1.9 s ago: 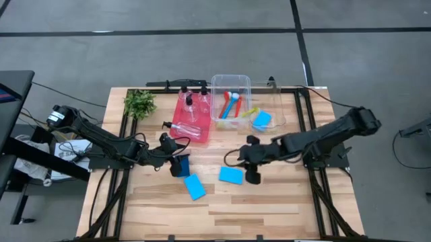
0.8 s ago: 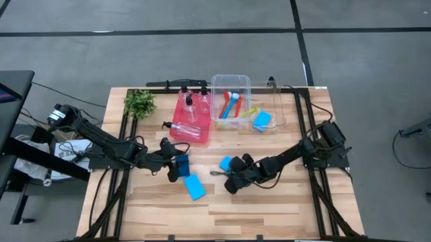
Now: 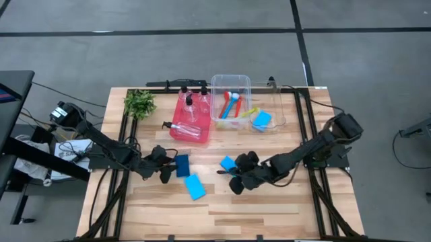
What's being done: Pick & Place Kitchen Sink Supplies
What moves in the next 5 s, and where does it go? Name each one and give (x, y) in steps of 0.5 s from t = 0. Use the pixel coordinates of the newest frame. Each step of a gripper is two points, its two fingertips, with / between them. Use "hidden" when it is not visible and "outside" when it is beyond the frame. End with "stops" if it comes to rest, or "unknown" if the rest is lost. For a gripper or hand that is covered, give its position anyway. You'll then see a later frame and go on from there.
light blue sponge: (231, 167) (236, 145) (263, 106) (282, 100) (289, 98) (278, 103) (267, 108) (260, 111) stops
left gripper: (176, 169)/(177, 161) (178, 169)/(179, 161) (182, 169)/(182, 162) (183, 165)/(182, 159) (183, 162)/(183, 157) (184, 163)/(183, 158) (184, 164)/(184, 158) (186, 166)/(185, 159) (189, 169)/(189, 160) (191, 172)/(192, 162) (190, 179)/(191, 169)
right gripper: (230, 172)/(234, 168) (236, 149)/(238, 146) (263, 112)/(265, 110) (281, 104)/(284, 102) (287, 101)/(291, 98) (277, 105)/(280, 102) (267, 109)/(269, 105) (260, 113)/(262, 109) (257, 116)/(259, 113) (254, 121)/(255, 119) (248, 137)/(249, 132)

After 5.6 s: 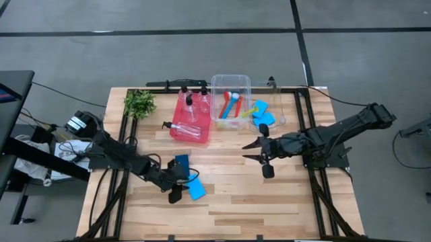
light blue sponge: (195, 187) (199, 185) (201, 193) (202, 193) (203, 193) (203, 193) (205, 190) (207, 186) (215, 172) (222, 157) (224, 156)
left gripper: (189, 188)/(190, 177) (195, 186)/(195, 178) (197, 187)/(197, 184) (198, 190)/(198, 184) (199, 192)/(200, 184) (200, 189)/(200, 181) (201, 184)/(201, 178) (203, 178)/(203, 175) (209, 163)/(209, 161) (215, 149)/(215, 147) (215, 149)/(215, 147)
right gripper: (242, 156)/(242, 149) (243, 157)/(243, 149) (243, 157)/(243, 149) (243, 157)/(243, 149) (244, 157)/(244, 149) (244, 157)/(244, 150) (244, 157)/(244, 150) (244, 157)/(244, 150) (235, 162)/(237, 153) (226, 167)/(229, 157) (224, 157)/(227, 150)

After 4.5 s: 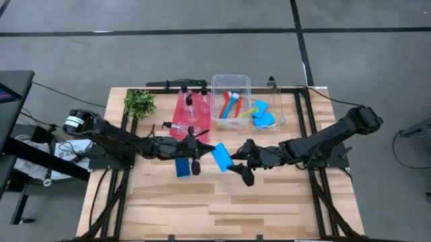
light blue sponge: (222, 157) (224, 156) (224, 154) (236, 140) (251, 124) (278, 101) (268, 108) (266, 110) (268, 109) stops
left gripper: (215, 149)/(215, 147) (215, 149)/(215, 147) (216, 147)/(215, 144) (206, 154)/(206, 149) (194, 163)/(193, 156) (192, 172)/(193, 169) (191, 174)/(192, 171) (184, 177)/(185, 171) (178, 180)/(178, 170) (180, 180)/(179, 170) (180, 177)/(179, 169)
right gripper: (226, 167)/(229, 157) (224, 157)/(227, 150) (224, 152)/(226, 149) (237, 138)/(239, 136) (253, 122)/(255, 120) (279, 100)/(282, 97) (268, 108)/(271, 104) (266, 109)/(268, 105) (269, 107)/(271, 101) stops

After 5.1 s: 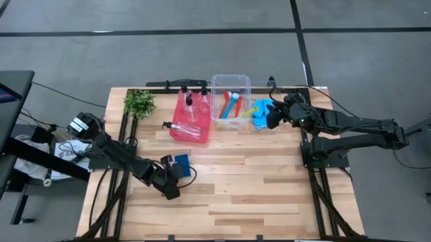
blue sponge with dark scouring side: (182, 165) (187, 166) (191, 164) (193, 162) (195, 161) (197, 160) (198, 159) (202, 157) (236, 125) (249, 114) (259, 106)
left gripper: (180, 176)/(178, 169) (184, 175)/(183, 171) (186, 171)/(185, 169) (188, 169)/(187, 167) (189, 167)/(189, 165) (191, 166)/(190, 164) (192, 165)/(191, 163) (193, 159)/(193, 153) (188, 143)/(187, 136) stops
right gripper: (267, 107)/(272, 101) (259, 110)/(264, 105) (241, 129)/(244, 122) (227, 143)/(229, 134) (214, 154)/(216, 142) (201, 165)/(203, 150) (201, 165)/(202, 151) (204, 159)/(204, 155) (240, 128)/(240, 124) (251, 117)/(252, 113) (259, 109)/(262, 104)

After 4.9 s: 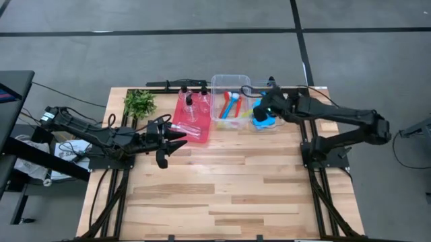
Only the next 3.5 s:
left gripper: (188, 141)/(187, 134) (187, 141)/(187, 134) (172, 138)/(172, 131) (164, 138)/(164, 131) (164, 140)/(164, 134) (164, 143)/(164, 137) (164, 145)/(164, 139) (166, 148)/(166, 142)
right gripper: (259, 108)/(262, 104) (257, 113)/(260, 106) (272, 110)/(278, 102) (281, 114)/(287, 106) (279, 129)/(284, 120) (277, 145)/(280, 134) (278, 153)/(280, 144) (277, 150)/(279, 142)

